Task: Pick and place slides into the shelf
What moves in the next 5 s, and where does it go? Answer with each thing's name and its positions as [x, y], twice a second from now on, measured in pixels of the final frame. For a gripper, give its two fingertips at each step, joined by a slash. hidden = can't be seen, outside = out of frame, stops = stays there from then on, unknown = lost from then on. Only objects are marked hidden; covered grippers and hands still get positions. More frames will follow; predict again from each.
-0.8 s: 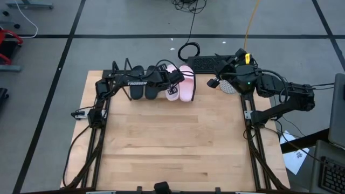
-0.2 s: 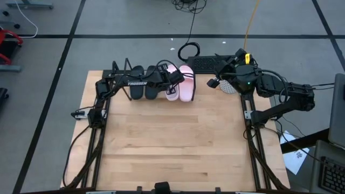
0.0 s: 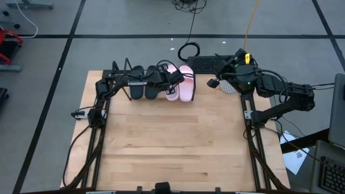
robot's left gripper: [169, 76]/[169, 76] [169, 76]/[169, 76] [169, 76]/[169, 76] [169, 76]/[169, 77] [169, 75]/[171, 81] [168, 75]/[170, 84] [130, 79]/[136, 89] [109, 88]/[112, 97] [128, 111]/[125, 121] [120, 105]/[117, 115] [128, 113]/[126, 122]
robot's right gripper: [212, 58]/[215, 55] [212, 58]/[215, 55] [212, 58]/[215, 55] [212, 58]/[215, 55] [212, 58]/[215, 55] [212, 58]/[215, 55] [235, 49]/[239, 46] [252, 55]/[256, 53] [223, 89]/[225, 86] [234, 92]/[234, 89] [226, 100]/[226, 98]

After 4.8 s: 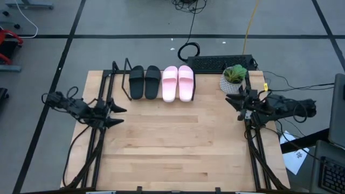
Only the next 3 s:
robot's right gripper: [225, 98]/[226, 96] [222, 111]/[222, 108] [217, 115]/[218, 113] stops

